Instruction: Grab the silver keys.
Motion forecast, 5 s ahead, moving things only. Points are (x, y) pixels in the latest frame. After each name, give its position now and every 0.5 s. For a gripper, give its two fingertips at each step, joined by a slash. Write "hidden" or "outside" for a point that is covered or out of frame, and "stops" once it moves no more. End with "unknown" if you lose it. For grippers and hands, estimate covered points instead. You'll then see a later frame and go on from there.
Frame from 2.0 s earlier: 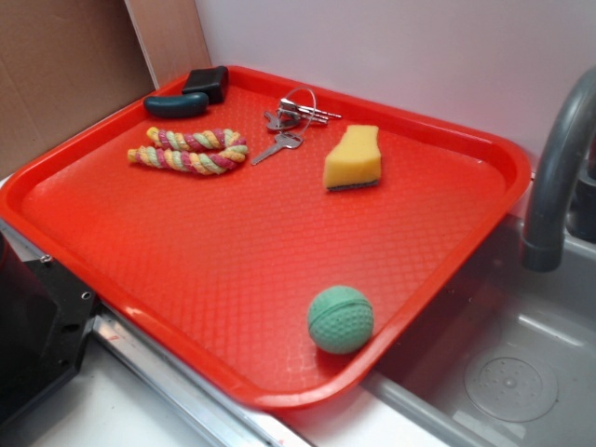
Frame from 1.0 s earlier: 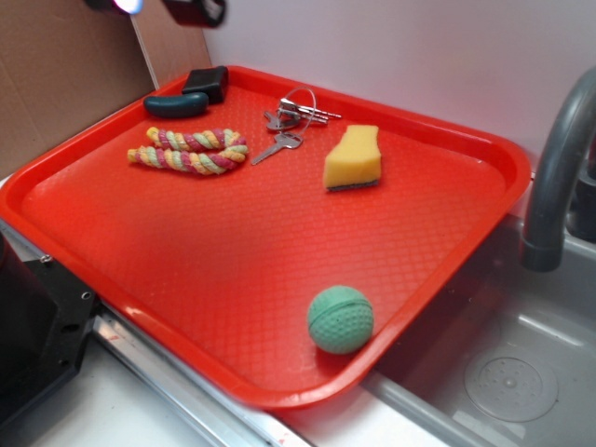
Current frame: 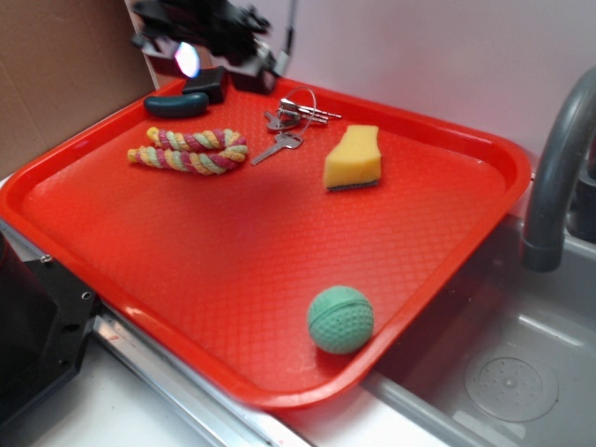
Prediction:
silver keys on a ring: (292, 123) (292, 123) (292, 123) (297, 121) (307, 116) (308, 117) (292, 123) (292, 123) (292, 123) (299, 117) (304, 114)
robot's right gripper: (195, 71)/(258, 81) (252, 96)/(310, 110) (267, 102)/(324, 113) (288, 114)/(342, 126) (314, 114)/(348, 123) (321, 116)/(336, 120) (274, 126)/(288, 129) (260, 105)/(282, 110) (265, 102)/(310, 117) (276, 108)/(323, 122) (288, 106)/(331, 119)

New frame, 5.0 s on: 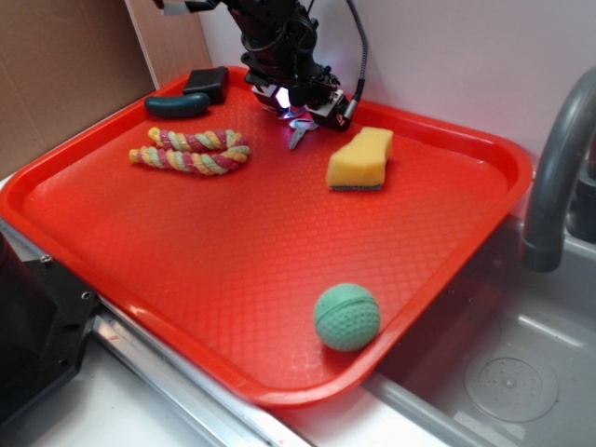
silver keys on a ring: (304, 114) (299, 117) (296, 123) (294, 125) (294, 125) (294, 125) (294, 125) (299, 127) (305, 130) (296, 135) (259, 108)
multicolored twisted rope: (195, 152) (192, 154) (186, 157) stops
robot's right gripper: (288, 106)/(331, 119) (284, 114)/(319, 123) (269, 138)/(291, 145) (270, 127)/(283, 132) (261, 92)/(295, 102) (248, 90)/(291, 103) (256, 86)/(287, 97) (297, 103)/(329, 118) (320, 114)/(341, 126) (309, 115)/(326, 123) (266, 65)/(285, 71)

